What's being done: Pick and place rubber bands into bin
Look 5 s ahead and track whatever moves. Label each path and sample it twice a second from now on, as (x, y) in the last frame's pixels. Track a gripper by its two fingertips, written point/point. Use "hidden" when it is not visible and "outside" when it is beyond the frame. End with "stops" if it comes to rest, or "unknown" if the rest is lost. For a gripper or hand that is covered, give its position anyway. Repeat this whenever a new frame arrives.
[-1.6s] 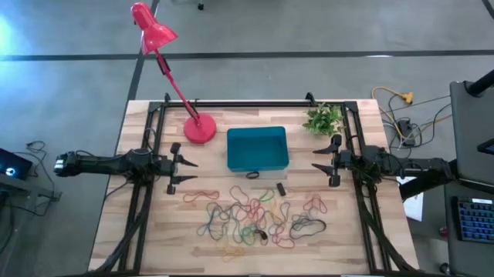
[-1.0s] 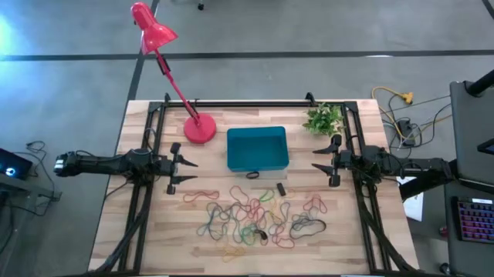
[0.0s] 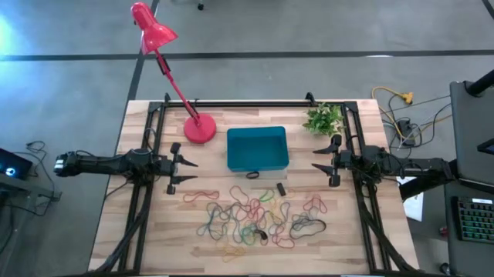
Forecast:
robot's left gripper: (201, 169)/(199, 178) (201, 169)/(199, 178) (199, 162)/(199, 171) (175, 145)/(172, 154) (165, 140)/(159, 148) (181, 140)/(178, 146) (208, 158)/(205, 163) (215, 169)/(213, 173) (215, 176)/(212, 181) stops
robot's right gripper: (311, 164)/(311, 153) (315, 158)/(314, 149) (322, 140)/(320, 135) (318, 150)/(315, 146) (317, 156)/(314, 151) (318, 150)/(315, 147) (301, 162)/(299, 155) (291, 186)/(296, 179) (285, 187)/(293, 184) (277, 193)/(285, 189) (278, 191)/(286, 187)

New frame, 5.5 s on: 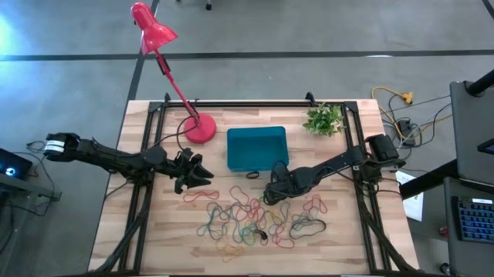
robot's left gripper: (215, 177)/(212, 182) (215, 177)/(212, 182) (216, 174)/(213, 179) (216, 170)/(215, 175) (218, 168)/(217, 173) (214, 194)/(213, 198) (197, 195)/(198, 202) (184, 198)/(185, 204) (186, 194)/(187, 201) (197, 198)/(199, 205) (204, 190)/(206, 197)
robot's right gripper: (278, 191)/(284, 188) (277, 188)/(277, 188) (273, 154)/(273, 154) (276, 141)/(277, 141) (274, 142)/(280, 136) (272, 155)/(276, 146) (288, 166)/(292, 157) (291, 176)/(295, 167) stops

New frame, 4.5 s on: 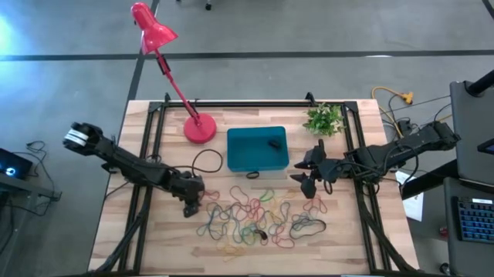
red rubber band: (203, 195) (208, 193) (212, 191) (212, 189) (214, 189) (214, 189) (218, 187) (229, 175) (245, 158) (252, 160) (251, 162)
robot's left gripper: (197, 198)/(199, 205) (204, 190)/(206, 197) (204, 188)/(205, 191) (206, 187)/(207, 190) (209, 188)/(209, 189) (213, 188)/(213, 188) (217, 180)/(217, 180) (227, 169)/(227, 169) (242, 150)/(242, 150) (249, 151)/(250, 154) (238, 171)/(238, 177)

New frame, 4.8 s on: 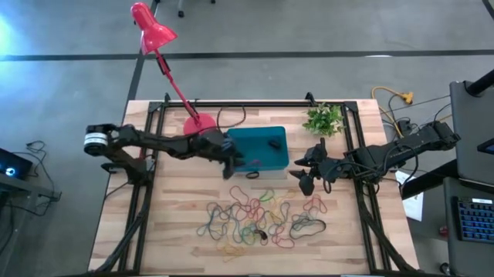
small black rubber band: (252, 175) (252, 175) (252, 175) (252, 175) (252, 175) (252, 175) (252, 165) (251, 155) (251, 148) (249, 153) (246, 155)
robot's left gripper: (245, 158)/(246, 164) (235, 170)/(235, 177) (240, 161)/(240, 167) (245, 173)/(244, 179) (255, 176)/(254, 182) (251, 175)/(250, 181) (249, 174)/(249, 177) (251, 174)/(251, 174) (248, 151)/(248, 151) (247, 148)/(248, 154) (245, 144)/(247, 152)
robot's right gripper: (290, 172)/(294, 164) (290, 171)/(294, 162) (290, 171)/(294, 162) (290, 171)/(294, 162) (290, 171)/(294, 163) (290, 172)/(294, 164) (290, 172)/(294, 163) (290, 172)/(294, 163) (290, 169)/(295, 161) (290, 174)/(294, 165) (311, 206)/(312, 196)

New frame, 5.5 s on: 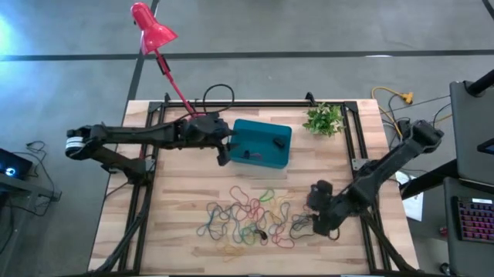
long black rubber band: (308, 229) (308, 229) (308, 229) (308, 229) (308, 229) (307, 229) (306, 230) (301, 222) (296, 209) stops
grey-green rubber band: (305, 221) (305, 221) (305, 221) (305, 221) (304, 221) (303, 222) (301, 222) (295, 215) (290, 206) (293, 208) (294, 208)
robot's right gripper: (306, 216)/(308, 206) (304, 222)/(305, 214) (306, 221)/(307, 216) (304, 218)/(304, 218) (303, 221)/(303, 219) (305, 223)/(305, 219) (304, 221)/(304, 221) (295, 211)/(295, 211) (299, 204)/(299, 204) (299, 202)/(299, 202) (307, 205)/(308, 203)

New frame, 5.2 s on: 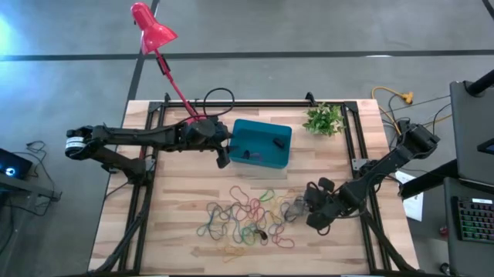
long black rubber band: (297, 211) (298, 212) (298, 212) (298, 212) (299, 212) (280, 184) (270, 149) (271, 153) stops
robot's left gripper: (236, 137)/(239, 146) (236, 137)/(239, 146) (236, 137)/(239, 146) (236, 138)/(239, 146) (236, 138)/(239, 146) (237, 137)/(240, 146) (238, 141)/(241, 149) (236, 147)/(238, 155) (236, 152)/(238, 160) (226, 175)/(224, 183) (210, 194)/(208, 201)
robot's right gripper: (307, 206)/(308, 202) (306, 205)/(307, 200) (301, 203)/(302, 198) (301, 202)/(301, 202) (293, 201)/(293, 201) (282, 171)/(282, 171) (276, 137)/(276, 137) (272, 140)/(272, 140) (267, 150)/(270, 143) (271, 185)/(271, 177) (288, 202)/(289, 194)

